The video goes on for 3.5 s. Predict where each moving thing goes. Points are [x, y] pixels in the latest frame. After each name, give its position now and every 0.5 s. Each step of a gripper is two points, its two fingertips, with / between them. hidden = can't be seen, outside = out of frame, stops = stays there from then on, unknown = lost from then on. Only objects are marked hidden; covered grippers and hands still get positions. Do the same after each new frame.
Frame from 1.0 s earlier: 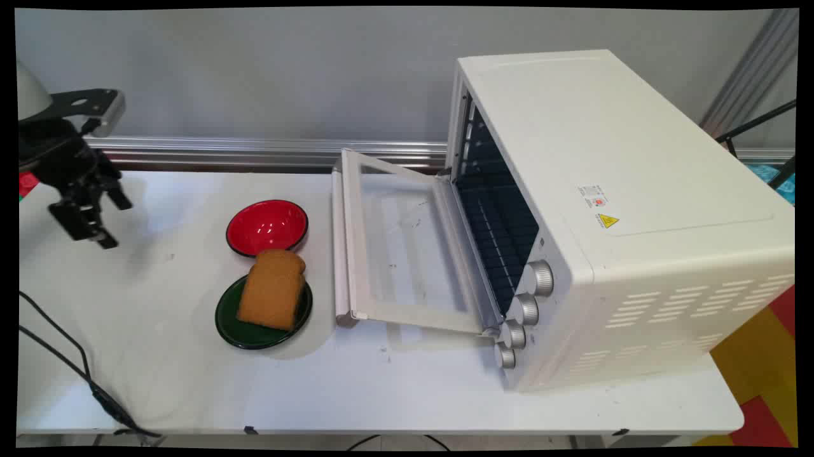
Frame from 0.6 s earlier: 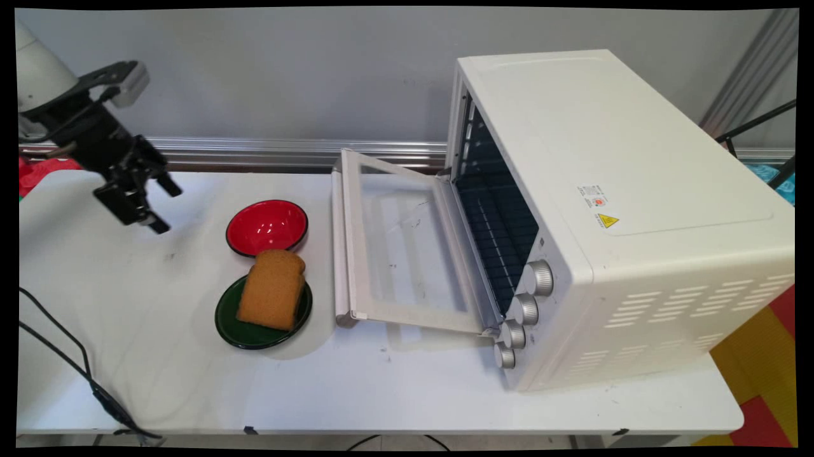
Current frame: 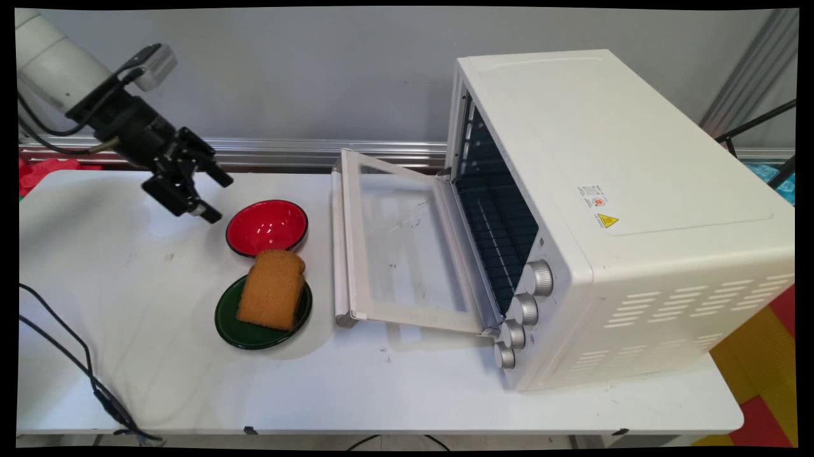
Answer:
white oven door with glass window: [408, 246] [408, 246] [408, 246] [408, 246] [409, 245] [420, 237] [443, 223] [465, 210]
black robot gripper: [216, 218]/[229, 183] [247, 211]/[255, 189] [270, 211]/[272, 206] [300, 229]/[302, 224] [326, 241]/[329, 236] [349, 234]/[352, 229] [369, 211]/[372, 206] [390, 187]/[392, 182]

